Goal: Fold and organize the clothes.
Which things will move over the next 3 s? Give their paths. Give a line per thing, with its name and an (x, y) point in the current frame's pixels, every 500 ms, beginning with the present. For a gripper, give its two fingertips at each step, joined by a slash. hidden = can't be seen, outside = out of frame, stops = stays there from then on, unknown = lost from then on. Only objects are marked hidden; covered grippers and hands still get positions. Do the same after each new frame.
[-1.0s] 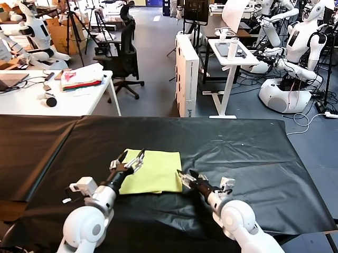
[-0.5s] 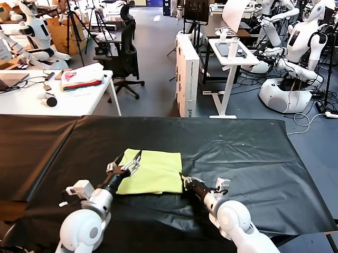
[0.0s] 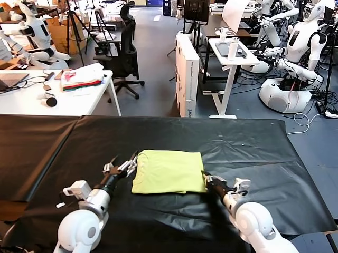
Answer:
folded yellow-green shirt: (170, 172) (177, 172) stops
robot's left gripper: (122, 154)/(140, 151) (117, 153)/(136, 151) (95, 156)/(117, 156) (80, 190)/(104, 190) (78, 204)/(102, 204) (78, 206)/(102, 206) unknown
robot's right gripper: (196, 169)/(195, 169) (215, 164)/(208, 164) (262, 159)/(237, 163) (272, 197)/(246, 200) (265, 207)/(240, 209) (269, 206)/(242, 207) unknown

